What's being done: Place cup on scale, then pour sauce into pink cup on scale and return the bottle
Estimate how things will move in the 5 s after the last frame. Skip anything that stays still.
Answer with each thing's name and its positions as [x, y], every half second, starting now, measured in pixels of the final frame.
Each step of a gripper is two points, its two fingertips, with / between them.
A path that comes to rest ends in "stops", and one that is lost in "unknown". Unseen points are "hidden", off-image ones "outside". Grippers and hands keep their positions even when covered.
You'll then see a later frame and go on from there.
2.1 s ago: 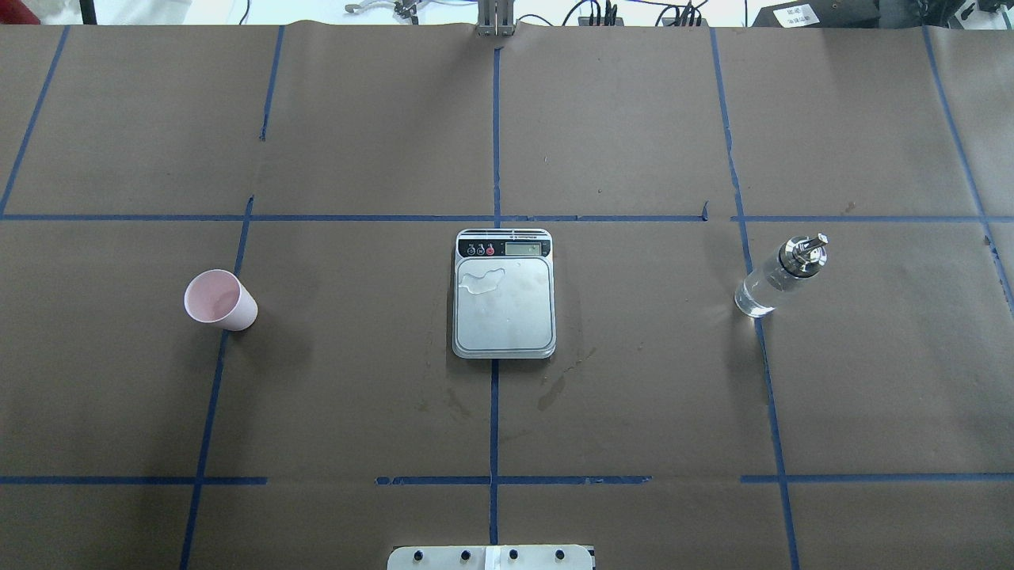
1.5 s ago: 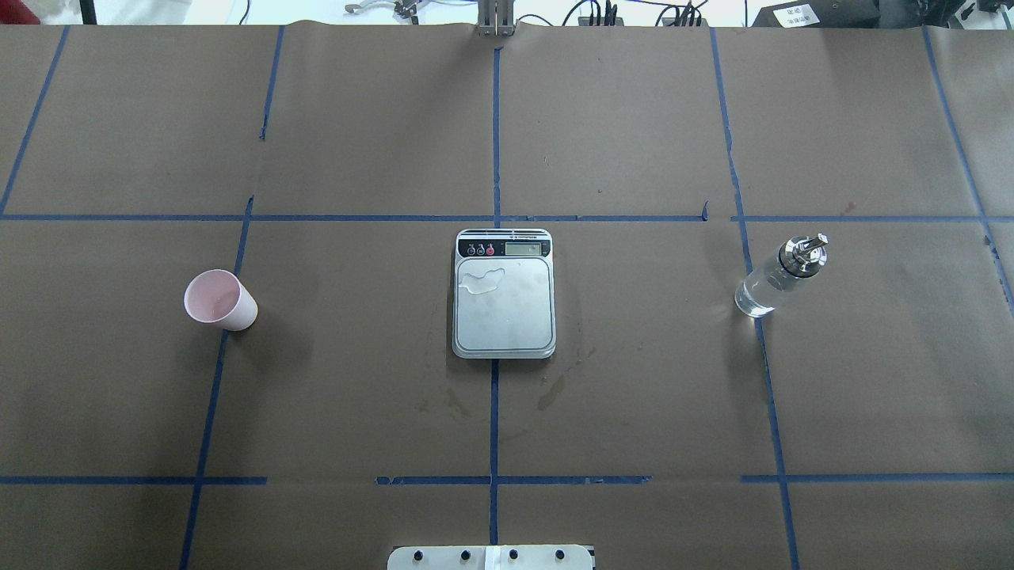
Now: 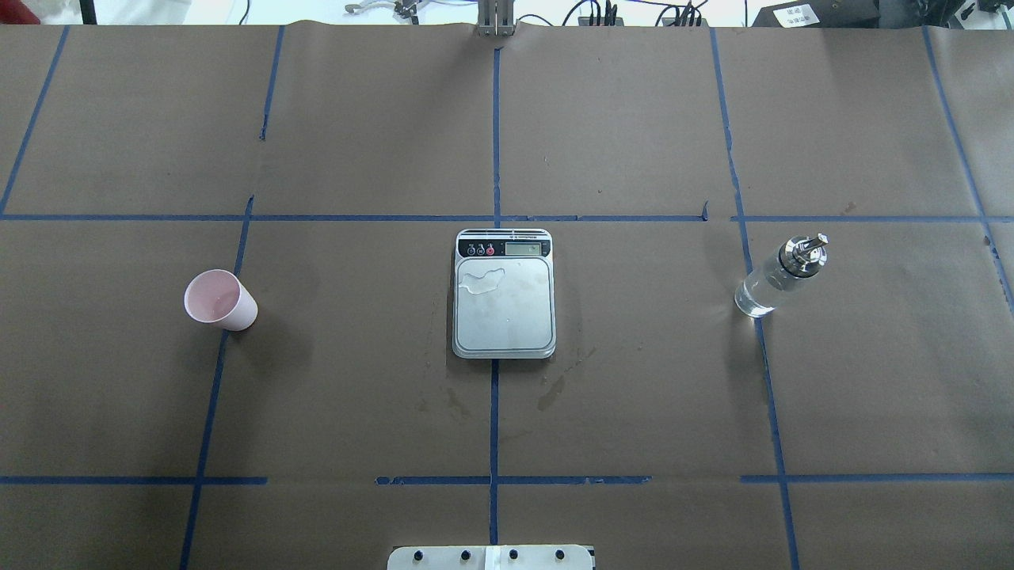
pink cup: [220, 299] [220, 299] [220, 299] [220, 299] [220, 299] [220, 299] [220, 299] [220, 299] [220, 299] [228, 293] [267, 265]
robot's left gripper: outside outside outside outside/[12, 241] [40, 243]/[90, 254] [92, 267]/[147, 270] [123, 279]/[179, 279] [156, 289]/[212, 287] [170, 302]/[219, 302] [197, 303]/[199, 303] [238, 270]/[240, 270]

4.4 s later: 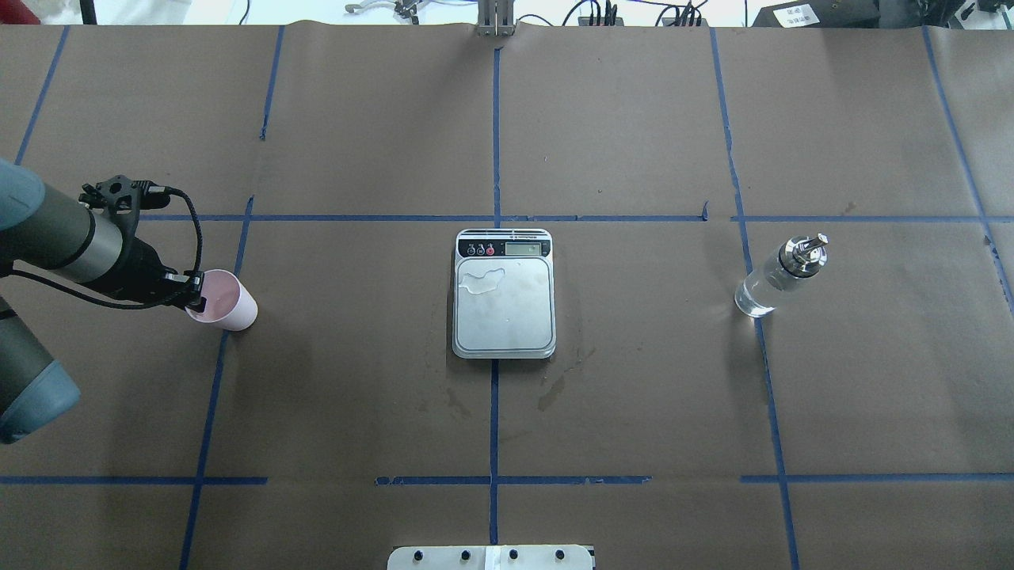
pink cup: [222, 299] [252, 269] [375, 257] [464, 264] [499, 273] stops
robot's left gripper: [191, 305]/[205, 305] [215, 283]/[217, 283] [345, 254]/[347, 254] [460, 272]/[462, 272] [476, 278]/[478, 277] [479, 284]/[482, 283] [471, 281]/[500, 274] [441, 234]/[481, 224] [433, 225]/[473, 215] [359, 199]/[400, 192] [292, 191]/[335, 189]
robot's right gripper: outside outside outside [1002, 258]/outside [996, 263]/outside [994, 269]/outside [985, 270]/outside [905, 254]/[947, 253] [802, 301]/[846, 304] [750, 340]/[799, 342] [754, 317]/[809, 317]

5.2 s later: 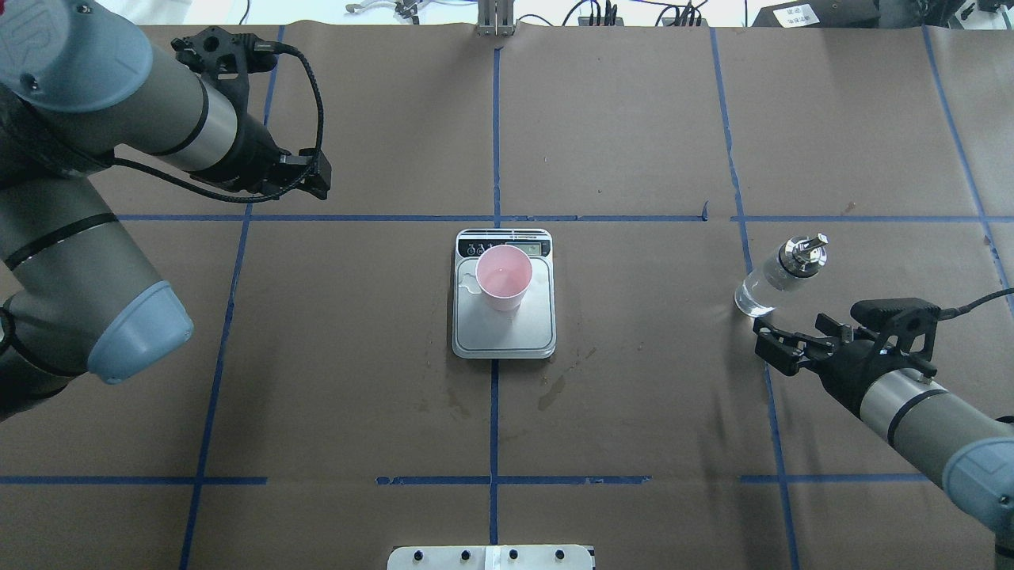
clear glass bottle with metal spout: [780, 277] [780, 277] [780, 277] [780, 277] [780, 277] [779, 277] [777, 277] [774, 277] [774, 264] [760, 248] [693, 234]
robot's right gripper: [758, 322]/[816, 319] [773, 314]/[834, 310] [759, 311]/[818, 307] [755, 312]/[814, 308] [753, 300]/[813, 295] [757, 285]/[817, 280] [729, 277]/[788, 273] [734, 273]/[792, 269] [744, 261]/[793, 258] [731, 238]/[775, 231] [677, 241]/[723, 227]

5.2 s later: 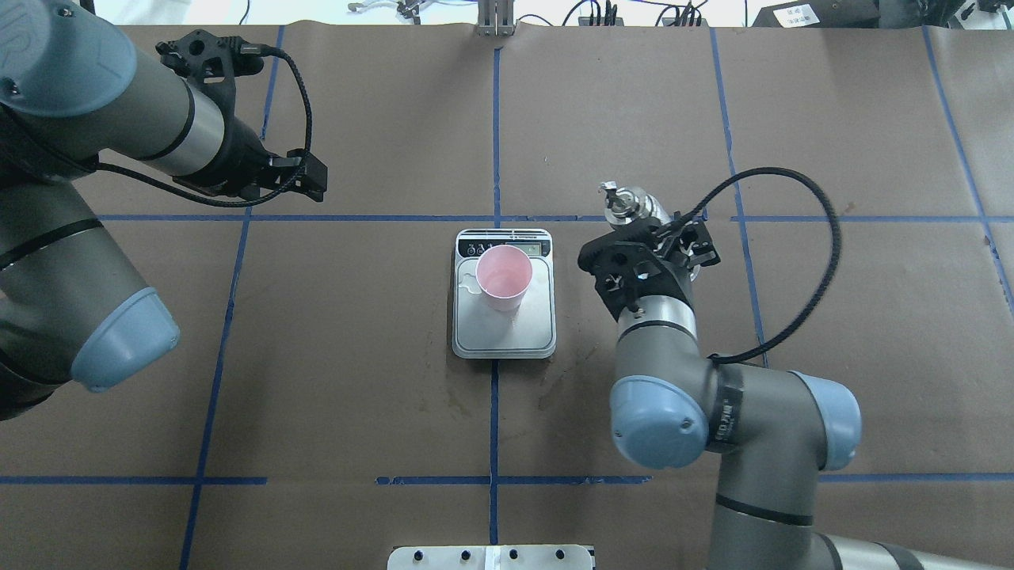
clear glass bottle with metal spout: [654, 228] [639, 231] [620, 235] [625, 224] [627, 212] [628, 208] [632, 224] [641, 238] [688, 238] [737, 249] [761, 257]
robot's right gripper: [635, 236]/[679, 218] [619, 242]/[653, 215] [619, 233]/[638, 199] [635, 219]/[638, 182] [638, 209]/[628, 172] [636, 204]/[633, 167] [631, 217]/[657, 188] [621, 234]/[667, 222] [658, 233]/[707, 235] [708, 240]/[751, 248] [731, 243]/[773, 251]

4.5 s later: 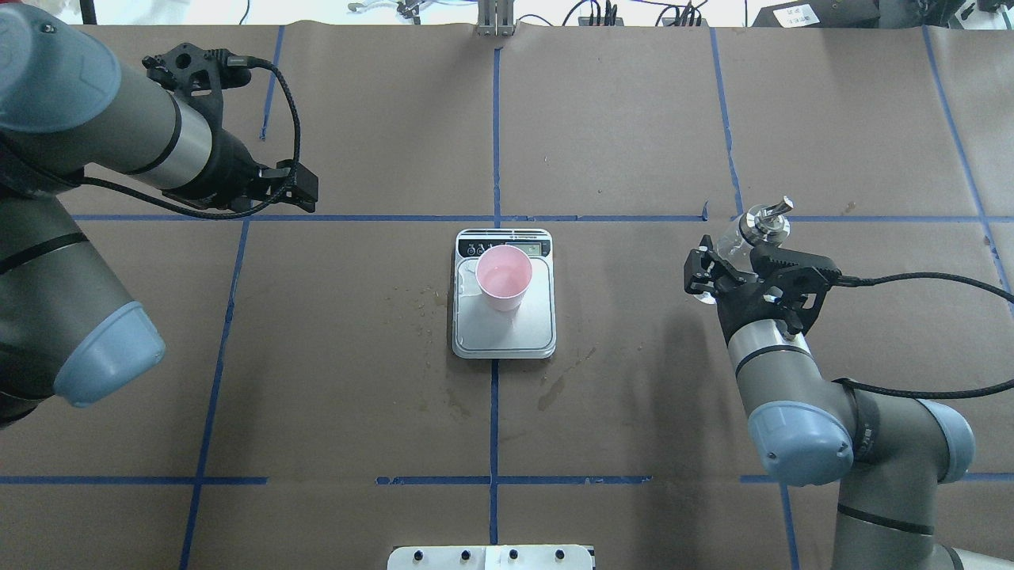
clear glass bottle with metal spout: [740, 250] [763, 257] [767, 258] [767, 263] [765, 272] stops
robot's left gripper: [251, 207]/[311, 204] [253, 206]/[312, 203] [253, 205]/[313, 202] [253, 205]/[313, 202] [253, 204]/[314, 201] [254, 204]/[315, 200] [256, 207]/[317, 203] [261, 213]/[322, 209] [258, 215]/[320, 211] [231, 218]/[291, 223] [141, 179]/[205, 192]
robot's right gripper: [711, 241]/[754, 249] [732, 242]/[774, 251] [737, 238]/[780, 246] [738, 246]/[780, 254] [736, 258]/[778, 265] [730, 267]/[789, 278] [724, 290]/[784, 298] [746, 325]/[809, 329] [801, 345]/[864, 345] [850, 339]/[910, 333] [922, 270]/[985, 259]

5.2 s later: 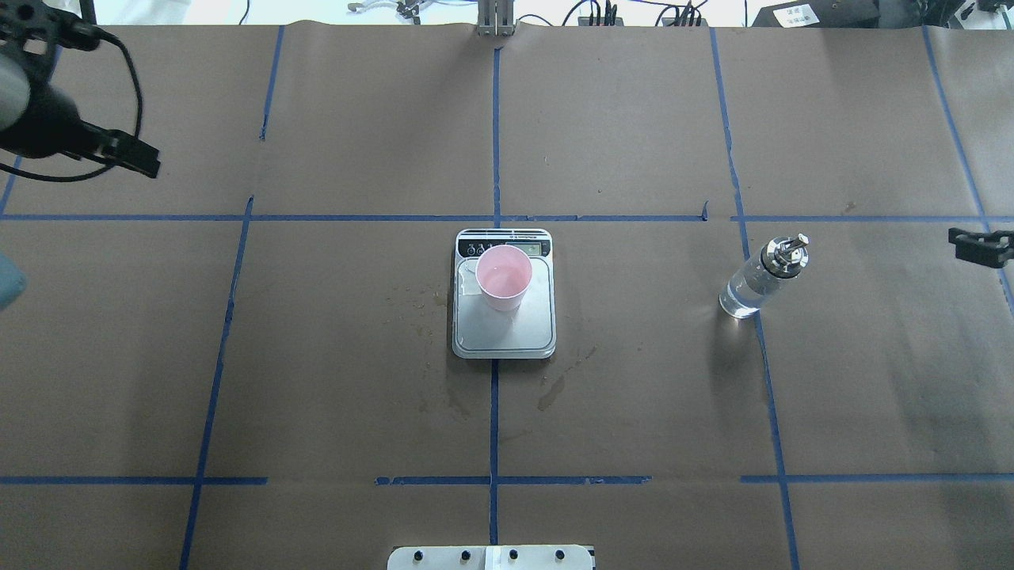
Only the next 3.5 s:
robot's left gripper: [65, 146]/[135, 165] outside outside outside outside outside outside outside
robot's right gripper: [962, 224]/outside outside outside outside outside stops

